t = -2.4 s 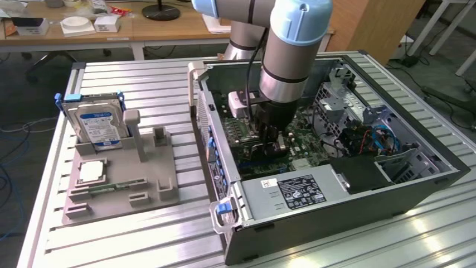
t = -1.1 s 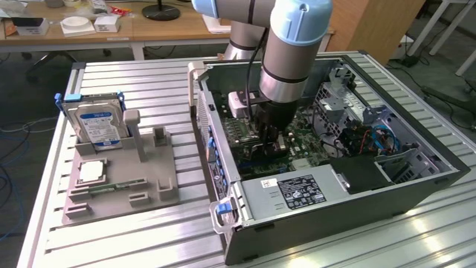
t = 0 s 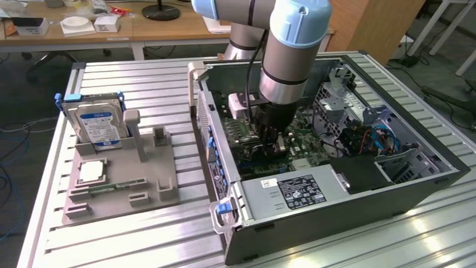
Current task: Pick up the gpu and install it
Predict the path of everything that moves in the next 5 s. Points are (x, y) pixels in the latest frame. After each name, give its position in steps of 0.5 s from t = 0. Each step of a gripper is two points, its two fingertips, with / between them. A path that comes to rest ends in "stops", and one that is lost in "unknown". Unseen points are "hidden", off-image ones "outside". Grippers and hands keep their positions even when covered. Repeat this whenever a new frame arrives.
gripper: (261, 152)/(264, 159) (261, 152)/(264, 158) (261, 151)/(264, 159) (262, 146)/(266, 157) (263, 141)/(268, 152) (265, 137)/(270, 148) (266, 139)/(269, 145) stops

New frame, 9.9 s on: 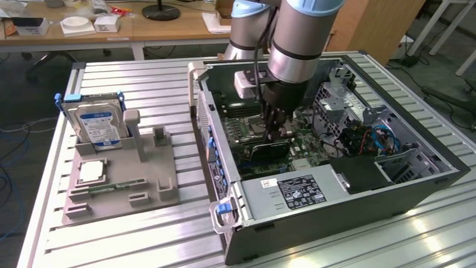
gripper: (268, 143)/(268, 143) (264, 143)/(264, 143) (260, 144)/(260, 144) (256, 145)/(256, 145) (252, 145)/(252, 145) (248, 146)/(248, 146) (247, 146)/(247, 146) stops

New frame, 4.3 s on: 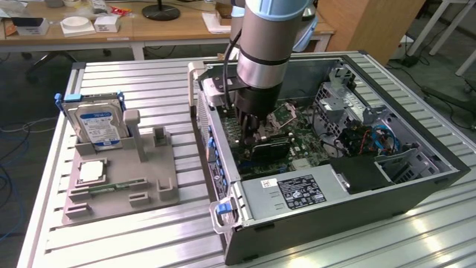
gripper: (245, 147)/(245, 147) (244, 148)/(244, 148) (244, 149)/(244, 149) (244, 147)/(244, 147) (245, 144)/(245, 144) (245, 142)/(245, 142) (244, 141)/(244, 141) (240, 141)/(240, 141) (238, 140)/(238, 140) (237, 137)/(237, 137) (233, 135)/(233, 135)

